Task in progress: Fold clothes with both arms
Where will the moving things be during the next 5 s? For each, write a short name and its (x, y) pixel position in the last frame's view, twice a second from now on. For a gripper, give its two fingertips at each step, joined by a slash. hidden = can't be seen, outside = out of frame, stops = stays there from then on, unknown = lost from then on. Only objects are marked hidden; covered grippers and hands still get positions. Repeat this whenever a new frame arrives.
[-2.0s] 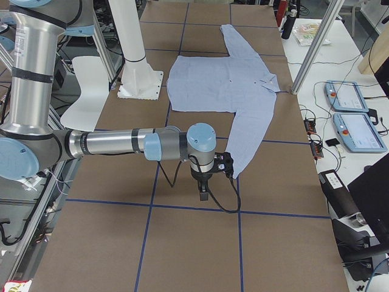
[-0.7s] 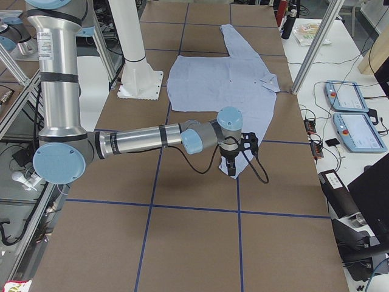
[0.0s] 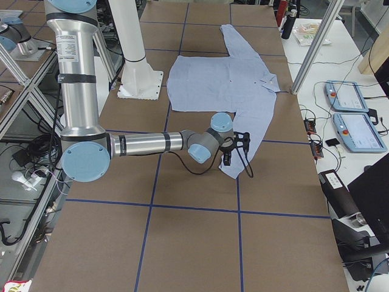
light blue shirt: (227, 91) (227, 91) (227, 91) (227, 91) (227, 91) (227, 89) (226, 86) (225, 84) stops
robot's right gripper: (230, 149)/(229, 163) (228, 156)/(227, 166) (225, 160)/(224, 170) (224, 161)/(222, 170) (223, 163)/(223, 164) (230, 147)/(230, 148) (243, 106)/(243, 107) (244, 81)/(244, 81) (241, 68)/(241, 68) (234, 66)/(234, 67) (234, 60)/(235, 64)

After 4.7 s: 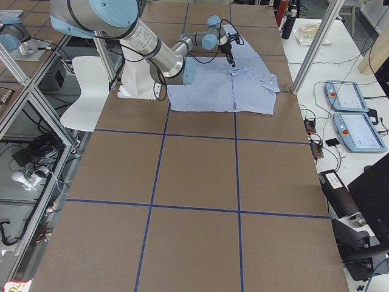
robot's left gripper: outside outside outside outside outside/(233, 2) (235, 5)/(232, 9) (228, 13)/(226, 17) (224, 19)/(222, 22) (223, 22)/(221, 25) (222, 24)/(220, 27) (222, 25)/(221, 28)
robot's right gripper: (234, 65)/(234, 66) (233, 57)/(234, 63) (236, 56)/(237, 64) (244, 62)/(246, 70) (247, 77)/(251, 87) (246, 95)/(251, 107) (242, 100)/(247, 112) stops

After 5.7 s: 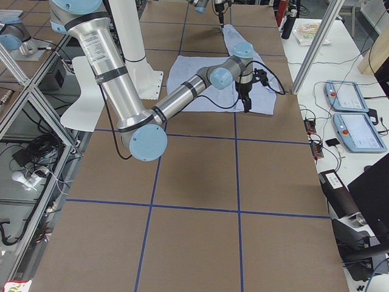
robot's left gripper: (223, 26)/(222, 28) (223, 28)/(223, 28) (223, 27)/(223, 27) (228, 26)/(228, 26) (239, 25)/(239, 25) (240, 37)/(240, 37) (239, 50)/(239, 50) (233, 61)/(233, 61) (223, 77)/(223, 77) (215, 87)/(216, 89) (213, 80)/(213, 85)

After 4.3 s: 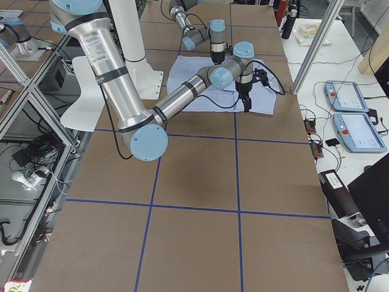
robot's left gripper: (218, 84)/(218, 84) (214, 85)/(215, 89) (210, 70)/(209, 76) (204, 55)/(202, 60) (198, 46)/(196, 50) (189, 51)/(187, 55) (184, 54)/(183, 58) (183, 55)/(181, 58) (181, 56)/(180, 59) stops
robot's right gripper: (241, 99)/(246, 112) (241, 98)/(245, 111) (228, 91)/(229, 103) (196, 92)/(195, 104) (179, 94)/(176, 105) stops

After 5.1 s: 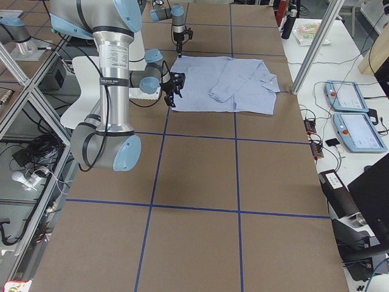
light blue shirt: (221, 85) (221, 85) (221, 85) (221, 85) (221, 85) (221, 85) (221, 85) (221, 83) (214, 82) (208, 82) (211, 84)
robot's left gripper: (180, 58)/(180, 58) (180, 57)/(180, 57) (179, 55)/(179, 55) (179, 55)/(179, 55) (179, 55)/(179, 55) (179, 55)/(179, 55) (179, 55)/(179, 55) (179, 54)/(179, 54) (173, 48)/(173, 48) (164, 37)/(164, 37) (170, 32)/(170, 33)
robot's right gripper: (177, 95)/(174, 107) (178, 101)/(175, 113) (180, 102)/(178, 111) (178, 104)/(176, 110) (175, 106)/(174, 112) (174, 107)/(173, 112) (174, 107)/(173, 109) (174, 104)/(174, 104) (167, 92)/(167, 92) (157, 81)/(157, 82) (167, 76)/(167, 76)

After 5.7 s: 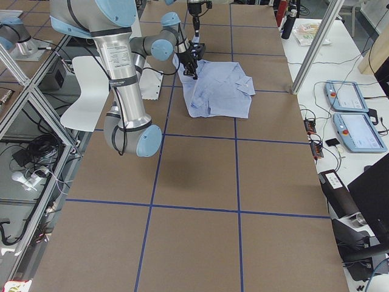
light blue shirt: (215, 86) (219, 87) (221, 88) stops
robot's left gripper: (198, 37)/(198, 37) (217, 39)/(217, 39) (229, 52)/(229, 52) (232, 57)/(232, 57) (234, 56)/(234, 56) (236, 52)/(236, 54) (234, 44)/(233, 48) (217, 47)/(215, 50) (206, 56)/(203, 59) (203, 57)/(201, 61) (201, 59)/(199, 62)
robot's right gripper: (197, 79)/(197, 79) (218, 85)/(218, 85) (229, 99)/(229, 99) (235, 105)/(235, 105) (237, 107)/(237, 107) (238, 107)/(238, 108) (242, 98)/(242, 107) stops

